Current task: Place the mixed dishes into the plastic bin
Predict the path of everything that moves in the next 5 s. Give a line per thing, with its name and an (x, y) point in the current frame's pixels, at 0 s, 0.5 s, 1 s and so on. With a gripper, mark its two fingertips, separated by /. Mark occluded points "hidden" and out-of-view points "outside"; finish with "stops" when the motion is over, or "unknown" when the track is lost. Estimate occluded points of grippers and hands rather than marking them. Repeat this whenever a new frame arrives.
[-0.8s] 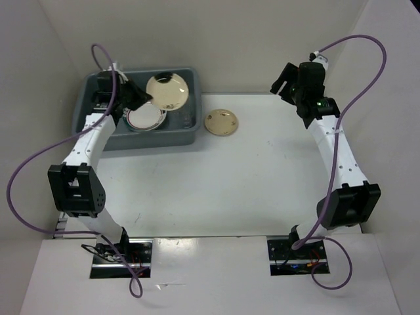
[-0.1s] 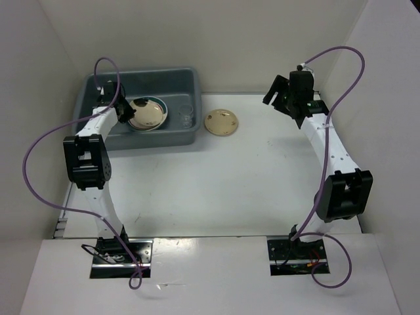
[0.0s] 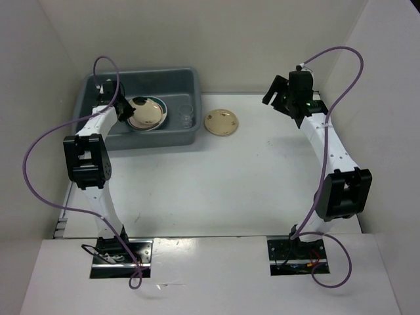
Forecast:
tan plate with small floral marks: (221, 123) (221, 123) (221, 123) (220, 123) (218, 126) (215, 136) (219, 154) (228, 173) stops
robot's left gripper: (132, 115)/(132, 115) (124, 114)/(137, 104) (129, 87)/(143, 77) (141, 90)/(153, 79) (153, 100)/(165, 90) (155, 109)/(166, 99) (153, 114)/(165, 104) (176, 128)/(191, 125) (190, 176)/(205, 175) (204, 176)/(218, 173) (211, 174)/(218, 172)
robot's right gripper: (264, 99)/(280, 107) (255, 98)/(264, 102) (239, 89)/(241, 90) (231, 107)/(231, 107) (224, 113)/(224, 113) (210, 120)/(210, 120) (213, 145)/(213, 145) (226, 114)/(234, 115) (277, 92)/(289, 97) (277, 95)/(290, 101) (279, 92)/(292, 98)

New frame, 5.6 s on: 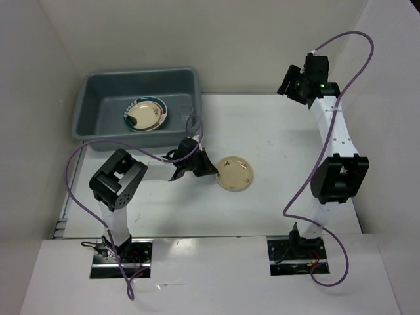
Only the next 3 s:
tan plate with small floral marks: (234, 173) (247, 126) (140, 82) (136, 107) (140, 112) (142, 115) (142, 115)
robot's left gripper: (217, 171)/(217, 171) (227, 123)/(227, 123) (132, 87)/(132, 87) (119, 109)/(119, 109) (126, 116)/(126, 116) (121, 110)/(135, 98) (93, 89)/(113, 78)
robot's right gripper: (279, 91)/(292, 97) (288, 81)/(307, 90) (289, 85)/(308, 93) (287, 86)/(306, 95) (287, 87)/(306, 95) (286, 88)/(305, 96) (276, 100)/(296, 107)

